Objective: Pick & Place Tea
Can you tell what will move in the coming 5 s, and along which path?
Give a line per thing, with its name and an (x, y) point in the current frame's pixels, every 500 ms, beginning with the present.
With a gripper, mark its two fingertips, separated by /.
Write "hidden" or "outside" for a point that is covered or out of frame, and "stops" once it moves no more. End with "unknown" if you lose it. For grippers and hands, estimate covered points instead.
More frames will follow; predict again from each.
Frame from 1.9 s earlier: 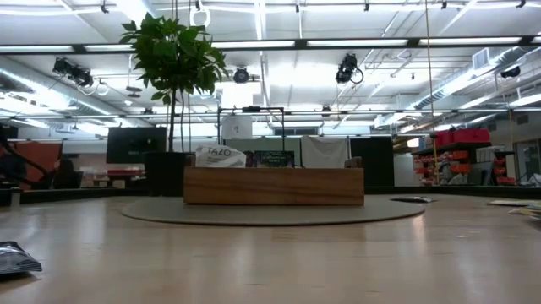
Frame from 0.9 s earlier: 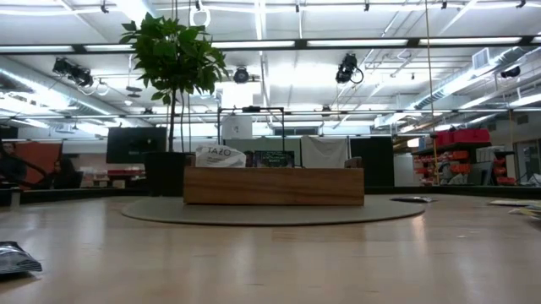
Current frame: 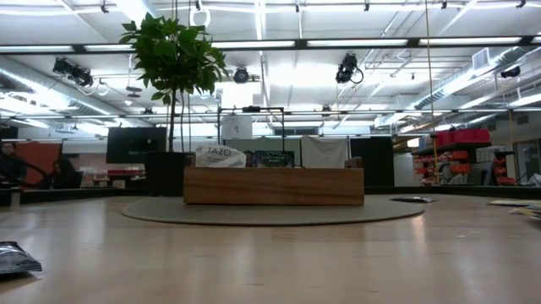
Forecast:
dark tea bag with green print: hidden hidden hidden hidden hidden (288, 63) (287, 98) (279, 121) (275, 141) (275, 149) (274, 156)
robot's right gripper: outside outside outside outside outside (313, 57)/(313, 57) (309, 90)/(309, 90) (298, 117)/(298, 117) (291, 130)/(291, 130) (293, 139)/(293, 139) (294, 151)/(294, 151)

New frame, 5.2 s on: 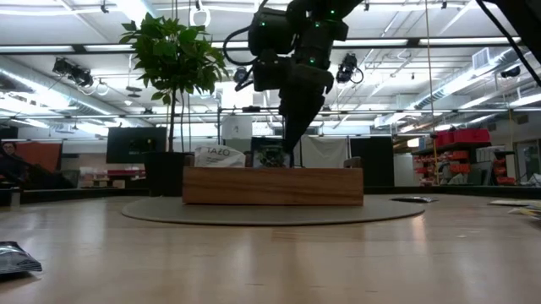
dark tea bag with green print: (272, 160) (274, 170) stops
shiny black foil tea bag: (14, 258) (14, 258) (14, 258) (14, 258) (14, 258) (14, 258) (14, 258) (14, 258) (14, 258) (12, 248) (12, 247)
robot's right gripper: (289, 150)/(289, 150) (294, 150)/(293, 151) (302, 138)/(300, 139) (310, 66)/(309, 72) (324, 16)/(323, 29) (348, 16)/(344, 33) outside/(332, 15) stops

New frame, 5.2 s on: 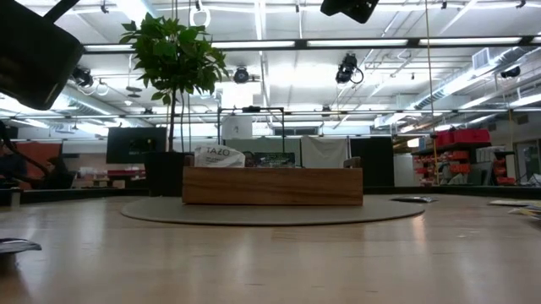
shiny black foil tea bag: (13, 247) (38, 238) (39, 235) (40, 233) (36, 219) (30, 201) hidden hidden hidden hidden hidden
robot's left gripper: outside outside outside outside outside (2, 157)/(1, 156) outside outside outside outside outside
robot's right gripper: outside/(329, 12) outside/(330, 12) outside/(330, 12) outside/(329, 11) outside/(329, 12) outside/(332, 14) outside outside outside outside outside

